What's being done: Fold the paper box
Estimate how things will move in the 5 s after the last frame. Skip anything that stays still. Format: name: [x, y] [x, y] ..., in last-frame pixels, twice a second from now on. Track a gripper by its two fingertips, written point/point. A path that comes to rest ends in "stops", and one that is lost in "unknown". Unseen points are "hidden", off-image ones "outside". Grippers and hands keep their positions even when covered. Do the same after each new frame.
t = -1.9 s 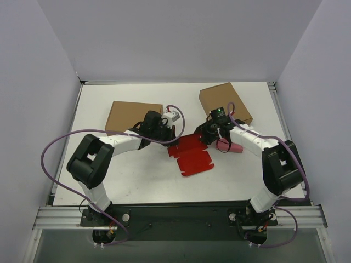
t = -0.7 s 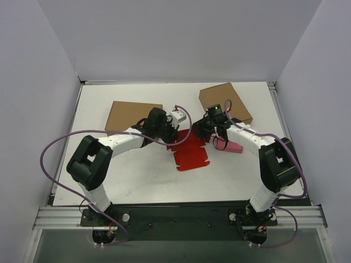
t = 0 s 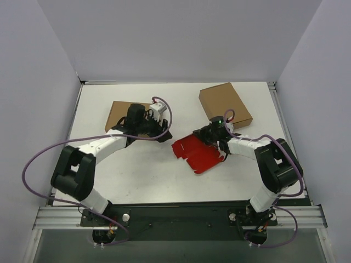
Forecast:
red paper box: [197, 153] [196, 144] [196, 144] [197, 145] [199, 146] [202, 147] [205, 146] [206, 145] [205, 145] [203, 144] [201, 144]
left gripper: [171, 139]/[172, 136] [169, 161]/[170, 158] [168, 154]/[170, 151] [171, 150]/[173, 145] [180, 151]/[182, 144] [182, 150]/[184, 144] [185, 151]/[186, 147] [187, 153]/[189, 149] [187, 151]/[188, 147] [186, 150]/[188, 144] [185, 148]/[187, 141]

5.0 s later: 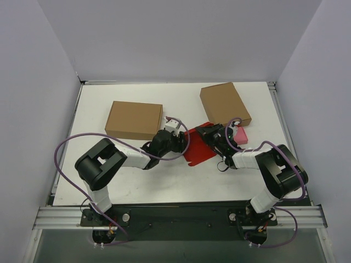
red paper box: [201, 144] [197, 141] [195, 139] [194, 138] [195, 138] [195, 138] [195, 143] [194, 151] [191, 162] [189, 166] [187, 163]
left gripper: [185, 148]/[187, 140] [183, 149]/[185, 140] [180, 149]/[182, 140] [178, 149]/[180, 140] [180, 146]/[182, 138] [181, 143]/[183, 135] [180, 141]/[182, 134] [178, 143]/[180, 139] [178, 149]/[180, 147] [178, 152]/[180, 149] [176, 151]/[178, 149]
right gripper: [195, 128]/[199, 133] [194, 128]/[198, 132] [193, 127]/[196, 131] [192, 126]/[195, 130] [193, 125]/[196, 130] [193, 125]/[196, 129] [193, 125]/[197, 134] [204, 125]/[211, 133] [200, 147]/[209, 148] [200, 158]/[207, 156] [199, 152]/[204, 155]

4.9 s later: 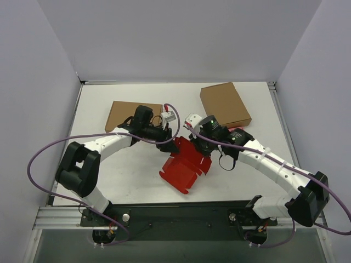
red paper box: [186, 164] [192, 158] [191, 156] [191, 155] stops
left gripper: [177, 153]/[179, 151] [170, 140]/[172, 138] [178, 138]/[180, 134] [181, 141]/[183, 137] [172, 140]/[174, 138] [176, 144]/[178, 141] [182, 147]/[184, 144] [184, 149]/[186, 146] [184, 150]/[186, 146] [185, 150]/[188, 147] [186, 152]/[189, 148]
right gripper: [199, 152]/[204, 155] [200, 150]/[204, 153] [198, 149]/[203, 152] [199, 150]/[203, 153] [200, 150]/[204, 153] [203, 150]/[207, 153] [206, 149]/[210, 151] [206, 148]/[210, 151] [206, 148]/[211, 151] [206, 149]/[210, 152] [204, 150]/[208, 153]

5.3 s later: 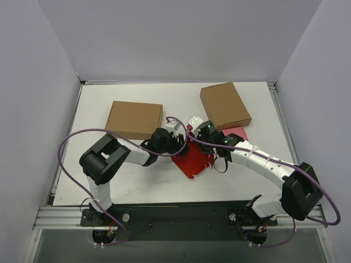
red paper box: [194, 155] [188, 159] [185, 160] stops
left gripper: [187, 153]/[189, 148] [181, 162]/[183, 158] [180, 162]/[182, 158] [175, 162]/[177, 158] [171, 144]/[173, 141] [175, 134]/[177, 131] [175, 139]/[177, 135] [176, 140]/[177, 136] [177, 140]/[178, 136] [179, 141]/[180, 137] [181, 142]/[182, 138]
right gripper: [202, 151]/[207, 154] [193, 157]/[197, 159] [189, 158]/[194, 160] [187, 157]/[191, 160] [186, 157]/[191, 160] [186, 157]/[191, 160] [186, 157]/[191, 160] [187, 158]/[192, 161] [188, 157]/[192, 160] [188, 155]/[192, 158] [187, 152]/[191, 155]

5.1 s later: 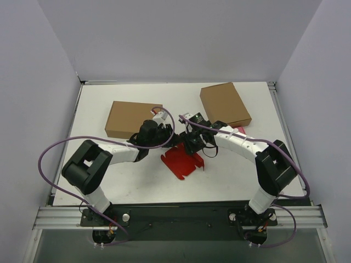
red paper box: [183, 158] [181, 158] [183, 157] [185, 155] [185, 155] [185, 156] [187, 157] [187, 158] [186, 165] stops
left gripper: [181, 142]/[183, 139] [177, 142]/[178, 139] [167, 152]/[170, 149] [169, 150]/[172, 148] [175, 145]/[177, 142] [180, 145]/[181, 142] [183, 149]/[185, 146] [184, 152]/[186, 149] [175, 147]/[177, 143] [175, 142]/[177, 139] [176, 143]/[178, 140]
right gripper: [187, 152]/[191, 155] [188, 152]/[191, 154] [188, 151]/[192, 153] [193, 149]/[196, 152] [193, 149]/[197, 151] [193, 148]/[197, 151] [193, 149]/[197, 151] [193, 151]/[198, 153] [192, 159]/[196, 161] stops

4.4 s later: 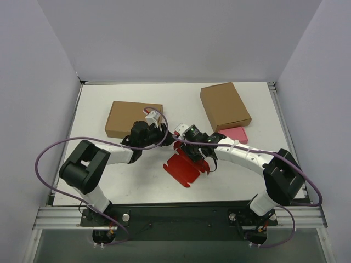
left gripper: [175, 142]/[177, 139] [176, 143]/[178, 140] [177, 145]/[179, 142] [178, 149]/[180, 146] [179, 152]/[180, 150] [180, 154]/[182, 150] [181, 153]/[182, 149] [182, 151]/[183, 148] [182, 150]/[184, 147] stops

